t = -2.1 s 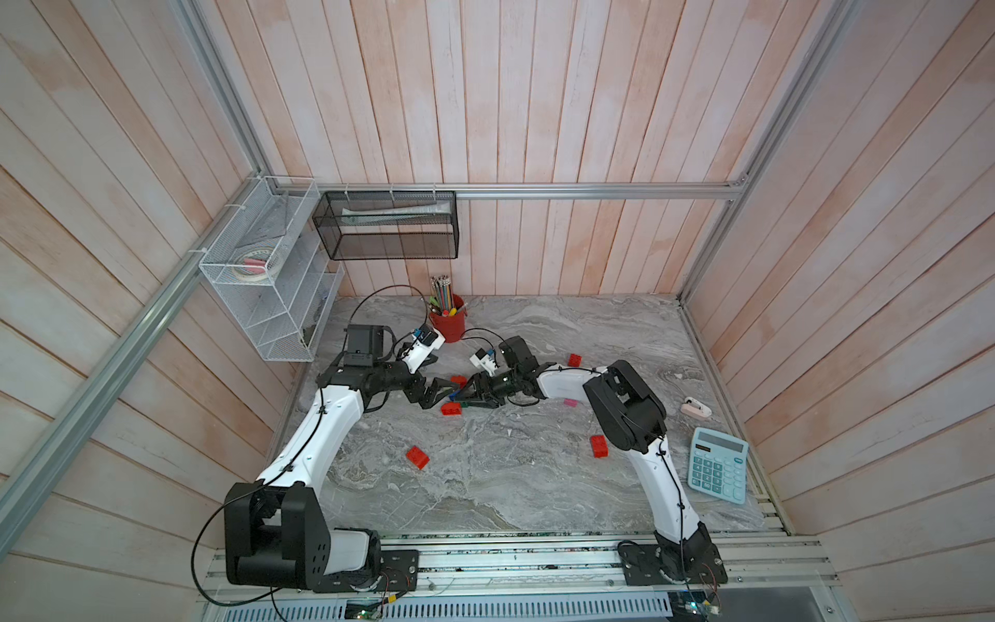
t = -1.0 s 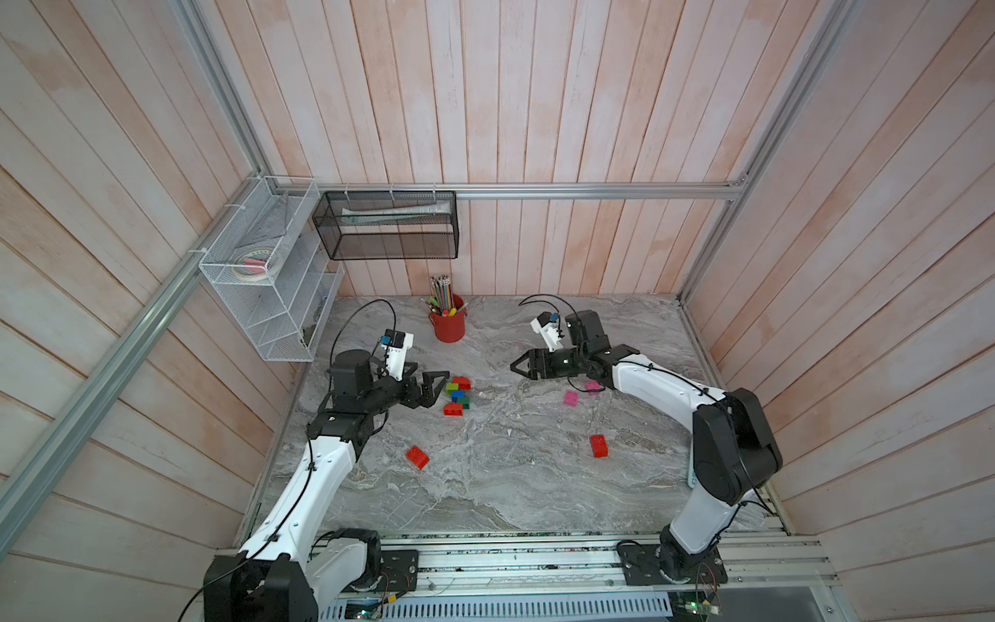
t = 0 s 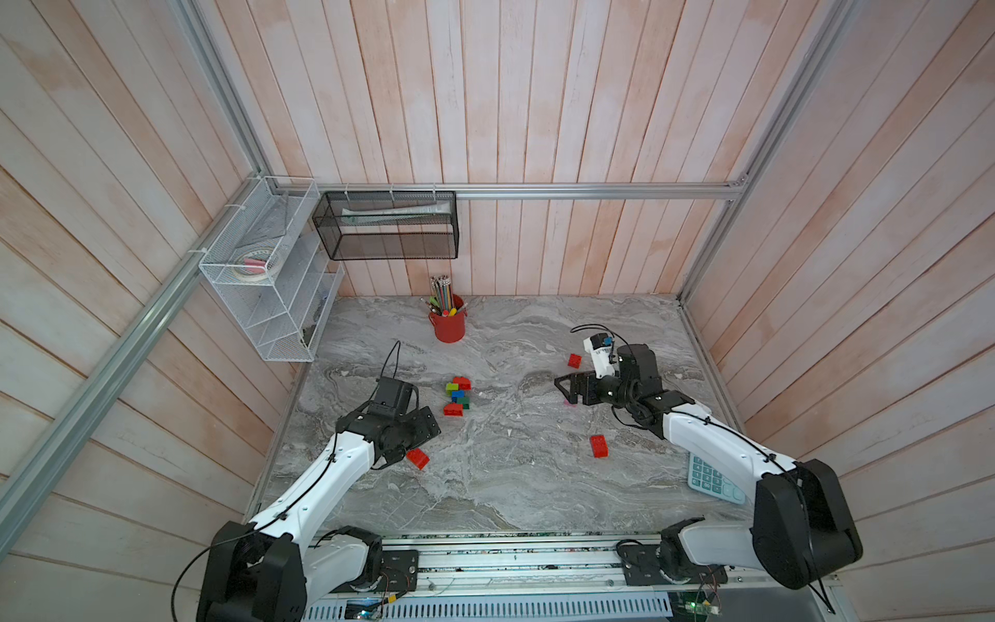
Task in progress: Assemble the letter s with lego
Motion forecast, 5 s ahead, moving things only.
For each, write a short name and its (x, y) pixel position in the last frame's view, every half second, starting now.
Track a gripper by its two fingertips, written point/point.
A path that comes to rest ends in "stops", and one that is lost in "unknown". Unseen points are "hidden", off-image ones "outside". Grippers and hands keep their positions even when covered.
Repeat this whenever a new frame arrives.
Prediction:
long red lego brick: (417, 457) (417, 457) (418, 460) hidden hidden (500, 403) (505, 406) stops
robot's left gripper: (406, 446)/(437, 426) (407, 468)/(429, 452) (410, 463)/(421, 455) (435, 440)/(447, 439) (474, 408)/(483, 416) (501, 398)/(503, 409) (510, 404)/(510, 415) (512, 404)/(512, 418) (515, 381)/(520, 415) (501, 380)/(514, 415) (483, 391)/(501, 424)
robot's right gripper: (556, 381)/(582, 377) (552, 382)/(577, 379) (549, 384)/(572, 382) (561, 378)/(584, 377) (571, 380)/(595, 378) (579, 384)/(604, 383) (582, 388)/(607, 387) (585, 389)/(610, 389) (585, 384)/(609, 386) (573, 384)/(592, 377) (574, 396)/(585, 382)

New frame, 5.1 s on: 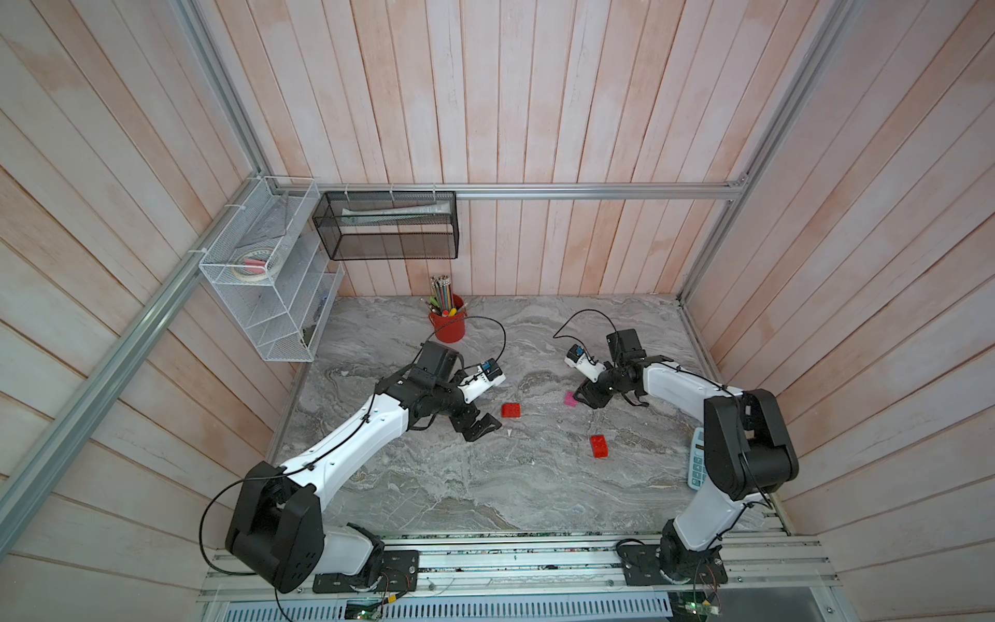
pink square lego brick: (571, 398) (571, 398) (571, 398) (571, 398) (571, 398) (571, 398) hidden (522, 398) stops
robot's left gripper: (481, 393)/(499, 425) (474, 402)/(494, 433) (471, 407)/(491, 438) (468, 408)/(488, 438) (468, 408)/(488, 439) (467, 408)/(487, 439) (460, 410)/(480, 439) (457, 412)/(477, 443) (454, 418)/(474, 449) stops
robot's right gripper: (574, 397)/(585, 384) (569, 401)/(576, 389) (567, 398)/(572, 390) (566, 398)/(572, 387) (566, 398)/(573, 386) (566, 398)/(572, 389) (544, 404)/(548, 393) (525, 404)/(526, 393) (519, 410)/(519, 399) stops

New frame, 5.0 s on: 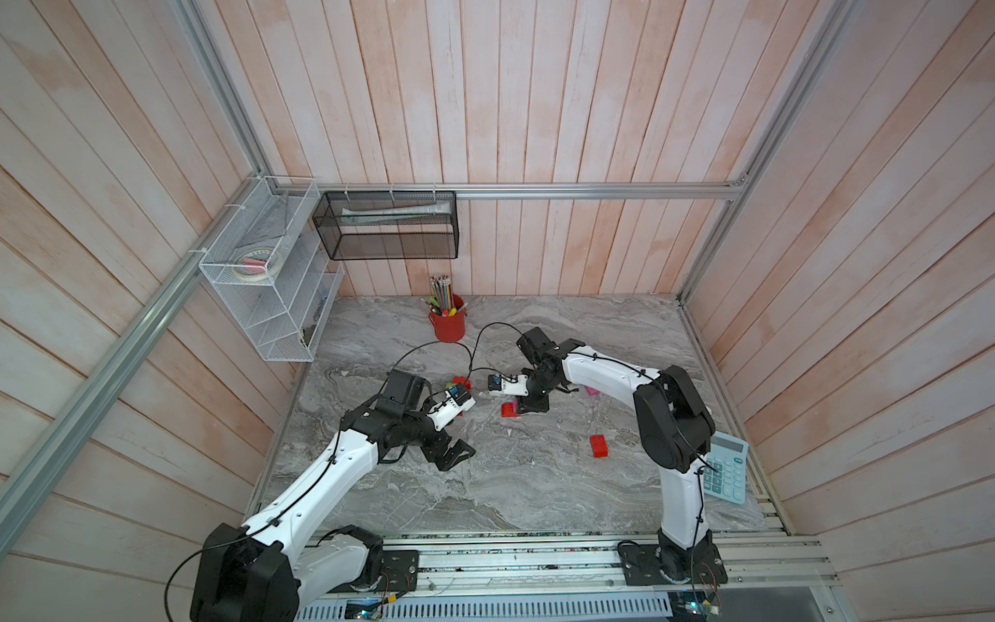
pink square lego brick: (592, 387) (592, 387) (592, 387) (592, 387) (592, 387) hidden hidden (592, 387) (581, 386) (553, 384) (532, 386)
robot's left gripper: (452, 423)/(473, 453) (453, 424)/(473, 454) (454, 425)/(473, 455) (455, 424)/(474, 454) (460, 420)/(480, 450) (486, 413)/(504, 442) (499, 406)/(517, 434) (499, 406)/(517, 434) (498, 408)/(516, 436) (479, 410)/(498, 438) (466, 413)/(486, 443)
robot's right gripper: (519, 413)/(518, 402) (520, 413)/(519, 402) (522, 415)/(521, 404) (522, 417)/(521, 401) (536, 396)/(539, 375) (585, 381)/(598, 366) (585, 379)/(601, 372) (583, 387)/(597, 383) (588, 387)/(598, 384) (554, 379)/(561, 371) (522, 392)/(524, 382)

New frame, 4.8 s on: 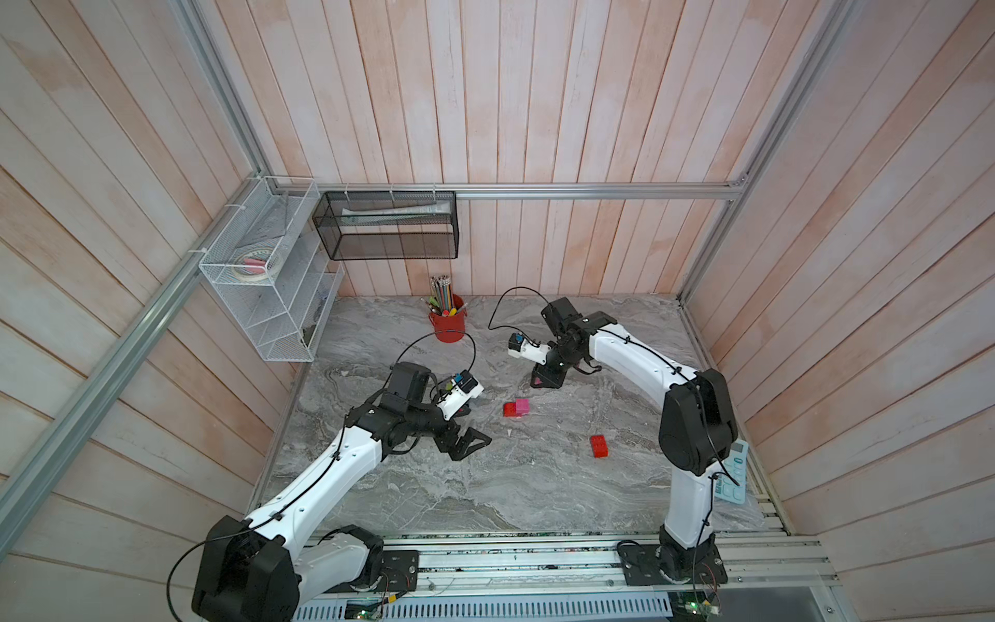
pink square lego brick: (536, 383) (525, 390) (516, 397) (515, 400) (515, 401) (516, 401) stops
robot's right gripper: (532, 385)/(536, 376) (515, 400)/(517, 390) (513, 404)/(514, 394) (513, 408)/(514, 397) stops

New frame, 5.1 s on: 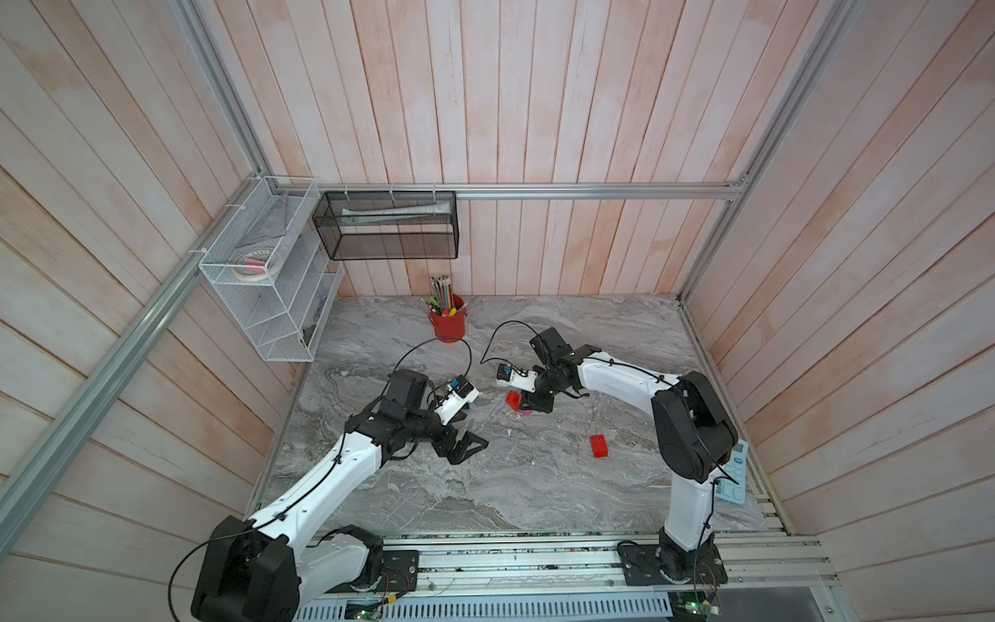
pink square lego brick: (524, 401) (541, 397) (558, 401) (558, 401) (557, 401) (551, 399) (527, 400) (517, 402) stops
robot's left gripper: (466, 417)/(486, 444) (480, 380)/(502, 394) (503, 386)/(518, 393) (506, 394)/(513, 396) (504, 399)/(512, 400) (502, 408)/(511, 408) (492, 403)/(506, 404) (468, 407)/(489, 407) (465, 411)/(489, 411) stops
robot's right gripper: (520, 408)/(522, 397) (536, 399)/(539, 389) (553, 405)/(558, 395) (554, 404)/(560, 395) (554, 405)/(559, 396) (548, 400)/(553, 390) (521, 403)/(525, 394) (508, 404)/(513, 395) stops

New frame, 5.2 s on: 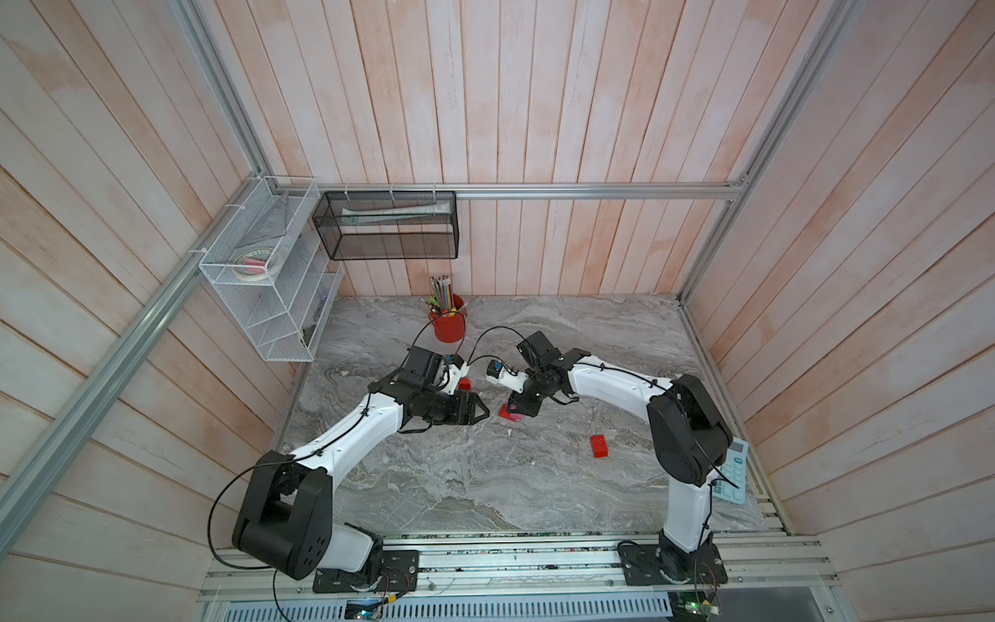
robot's left gripper: (464, 414)/(488, 414) (464, 415)/(488, 415) (464, 417)/(488, 417) (463, 421)/(487, 420) (463, 419)/(487, 419) (464, 419)/(488, 419) (465, 418)/(489, 417) (478, 408)/(501, 408) stops
robot's right gripper: (508, 410)/(512, 400) (507, 409)/(512, 400) (506, 410)/(511, 400) (505, 410)/(510, 400) (510, 411)/(512, 401) (516, 416)/(517, 401) (538, 396)/(544, 377) (571, 375)/(582, 359) (579, 366)/(590, 352) (570, 361)/(579, 348) (569, 364)/(574, 356)

